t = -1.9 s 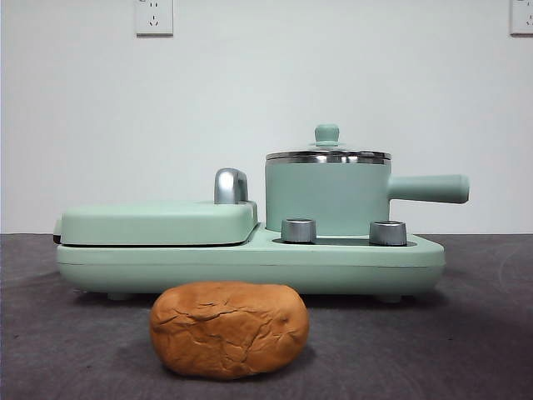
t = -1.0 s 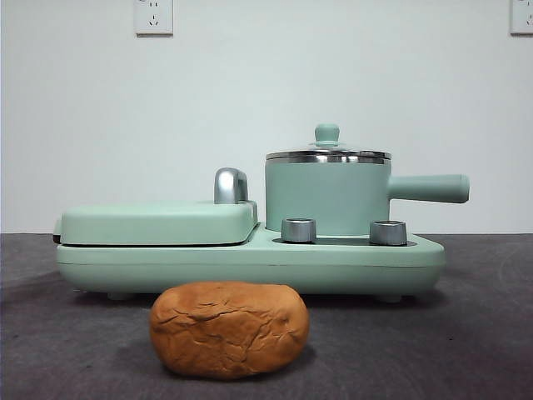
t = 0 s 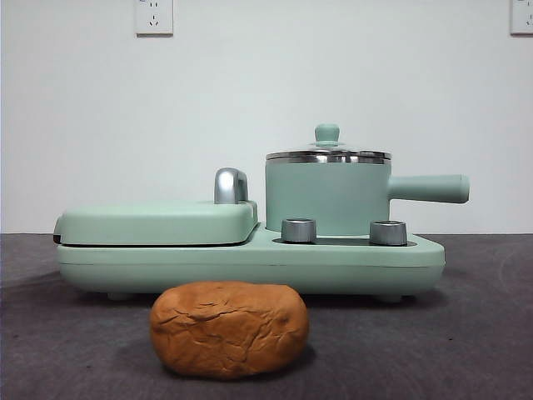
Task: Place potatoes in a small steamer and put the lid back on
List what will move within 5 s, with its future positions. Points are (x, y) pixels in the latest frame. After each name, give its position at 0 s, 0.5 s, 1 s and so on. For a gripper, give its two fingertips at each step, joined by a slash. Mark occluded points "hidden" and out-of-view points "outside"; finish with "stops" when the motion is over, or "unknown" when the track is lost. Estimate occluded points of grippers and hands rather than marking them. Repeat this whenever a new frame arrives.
glass lid with green knob: (328, 147) (328, 147) (328, 147) (328, 147) (328, 147) (328, 147) (328, 147) (328, 147) (328, 147) (317, 123) (279, 85)
left gripper: outside outside outside outside (214, 59)/(247, 44) (281, 97)/(316, 85) (305, 125)/(341, 117) (320, 140)/(346, 135) (331, 139)/(344, 136) (321, 113)/(334, 110) (283, 66)/(298, 63)

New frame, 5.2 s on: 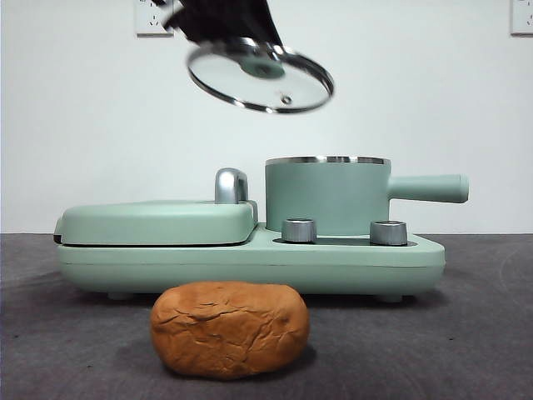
brown potato: (229, 330) (229, 330) (229, 330) (229, 330) (229, 330) (246, 318) (294, 254) (356, 96) (347, 117) (324, 170) hidden
glass lid with green knob: (261, 74) (184, 31) (72, 39) (33, 15) (28, 10) stops
left gripper: (266, 52)/(281, 49) (193, 1)/(213, 1) (79, 14)/(102, 13) (29, 0)/(52, 0) outside outside outside outside outside outside outside
right gripper: outside outside outside (333, 120)/(347, 135) (253, 241)/(278, 236) (249, 300)/(281, 290) (300, 246)/(332, 240) (346, 82)/(389, 88) (338, 106)/(373, 111) (316, 165)/(345, 167) (314, 175)/(343, 176)

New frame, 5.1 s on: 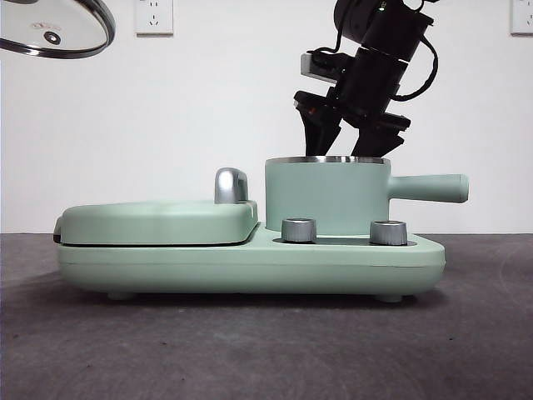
glass lid with green knob: (26, 10) (26, 10) (31, 12) (70, 28) (166, 62) (257, 107) (311, 112) (325, 134) (326, 143) stops
left gripper: outside outside outside outside (173, 35)/(191, 32) (259, 89)/(275, 84) (311, 98)/(325, 93) (327, 123)/(340, 119) (329, 135)/(342, 131) stops
right gripper: (313, 177)/(343, 178) (326, 51)/(369, 62) (373, 60)/(422, 75) (458, 95)/(505, 109) (497, 44)/(531, 61) (499, 46)/(531, 63) (504, 50)/(531, 68) stops

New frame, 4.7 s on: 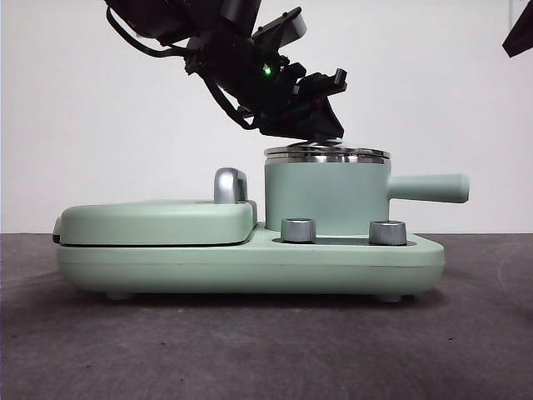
left gripper: (331, 138)/(344, 134) (331, 138)/(344, 135) (330, 138)/(343, 135) (301, 116)/(319, 109) (259, 99)/(281, 87) (192, 106)/(216, 89) (103, 127)/(129, 108) (79, 101)/(99, 84) (83, 95)/(89, 87) outside outside
right gripper: (505, 52)/(531, 69) (505, 52)/(531, 69) (506, 52)/(531, 69) (506, 52)/(531, 70) (498, 65)/(531, 82) (447, 96)/(496, 112) (376, 130)/(424, 144) (367, 126)/(406, 139) (377, 117)/(386, 122) stops

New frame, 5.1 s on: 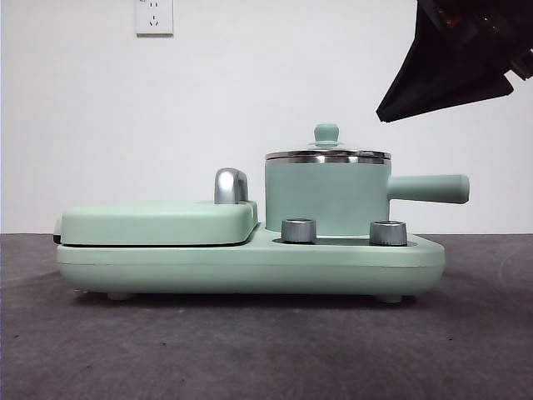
right gripper: (378, 116)/(384, 121) (379, 116)/(385, 121) (402, 109)/(408, 115) outside outside outside outside outside outside outside outside

